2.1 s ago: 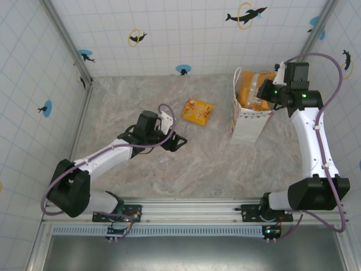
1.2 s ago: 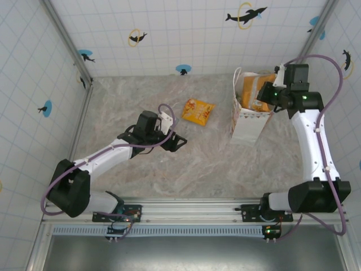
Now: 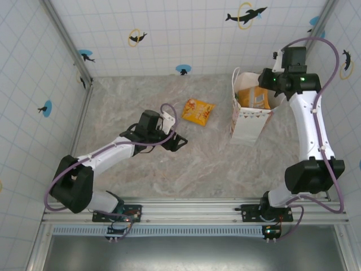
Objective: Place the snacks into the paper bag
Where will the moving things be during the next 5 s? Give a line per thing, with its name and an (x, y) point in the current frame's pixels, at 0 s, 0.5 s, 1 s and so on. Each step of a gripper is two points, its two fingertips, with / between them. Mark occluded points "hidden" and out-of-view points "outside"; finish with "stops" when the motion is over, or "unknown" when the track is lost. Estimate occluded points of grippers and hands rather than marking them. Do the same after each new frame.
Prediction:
yellow chip bag: (197, 112) (197, 112) (197, 112) (197, 112) (197, 112) (197, 112) (197, 112) (198, 112) (199, 112) (201, 113) (198, 131)
robot's left gripper: (176, 135)/(187, 142) (176, 134)/(187, 142) (177, 133)/(187, 140) (176, 131)/(187, 138) (169, 127)/(181, 129) (173, 122)/(183, 121) (174, 114)/(182, 113) (181, 116)/(187, 115) (188, 116)/(188, 115) (189, 114)/(190, 114) (183, 129)/(183, 129)
robot's right gripper: (259, 79)/(267, 80) (259, 91)/(264, 92) (255, 105)/(260, 105) (257, 90)/(265, 91) (248, 105)/(256, 104) (234, 133)/(240, 131) (228, 141)/(233, 139) (227, 143)/(232, 141) (228, 143)/(233, 141) (229, 141)/(234, 139) (226, 140)/(231, 136)

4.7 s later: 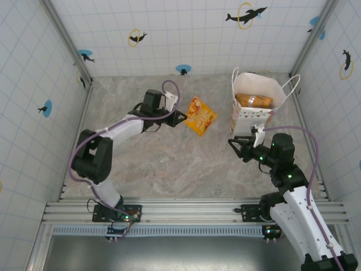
yellow chip bag: (200, 116) (198, 140) (197, 154) (197, 153) (208, 133) (234, 104) (266, 77) (286, 66) (276, 79) (258, 90) (255, 94)
robot's left gripper: (187, 118)/(187, 118) (182, 138)/(182, 138) (180, 151)/(180, 152) (180, 149)/(180, 150) (173, 132)/(181, 144) (168, 121)/(182, 132) (167, 122)/(182, 132) (171, 121)/(184, 130) stops
robot's right gripper: (228, 141)/(234, 138) (220, 143)/(226, 138) (204, 158)/(210, 149) (204, 156)/(205, 155) (214, 138)/(214, 138) (237, 98)/(237, 98) (273, 67)/(273, 67) (292, 71)/(292, 71) (280, 83)/(280, 83) (259, 95)/(260, 95) (257, 97)/(257, 97)

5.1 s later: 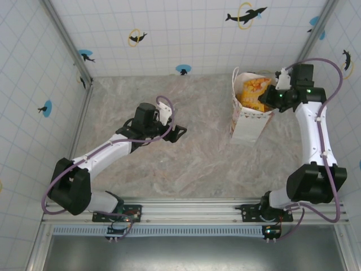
yellow chip bag: (255, 95) (252, 97) (251, 98) (251, 100) stops
robot's left gripper: (173, 121)/(186, 130) (172, 120)/(185, 130) (180, 107)/(193, 116) (197, 99)/(209, 109) (199, 100)/(211, 110) (202, 98)/(213, 109) (211, 91)/(222, 103) (218, 93)/(228, 107) (224, 88)/(234, 102) (234, 79)/(239, 84) (236, 81)/(236, 81)
robot's right gripper: (259, 98)/(259, 98) (255, 99)/(258, 100) (271, 86)/(279, 89) (257, 86)/(264, 88) (252, 104)/(258, 105) (253, 98)/(261, 100) (291, 82)/(299, 85) (302, 88)/(309, 93) (305, 88)/(312, 93) (302, 86)/(308, 90) (295, 85)/(300, 91)

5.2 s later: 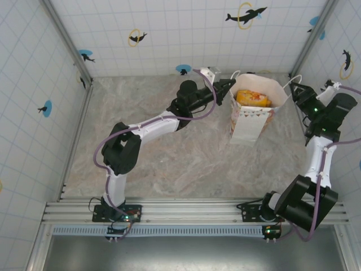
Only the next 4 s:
orange snack pouch with silver stripe: (253, 107) (244, 106) (227, 106) (194, 111) stops
yellow chip bag: (252, 101) (241, 101) (223, 103) (190, 107) stops
white paper bag: (253, 108) (244, 109) (226, 110) (191, 114) stops
robot's left gripper: (236, 82)/(236, 82) (230, 83)/(230, 83) (201, 83)/(201, 83) (169, 92)/(169, 92) (159, 93)/(171, 99) (144, 99)/(164, 107) (117, 131)/(137, 130) (107, 148)/(126, 142) (101, 143)/(120, 137)
robot's right gripper: (292, 83)/(295, 89) (286, 79)/(286, 79) (242, 77)/(242, 77) (212, 87)/(212, 87) (212, 88)/(219, 86) (234, 92)/(243, 92) (247, 123)/(263, 125) (248, 145)/(268, 147) (250, 138)/(269, 140)

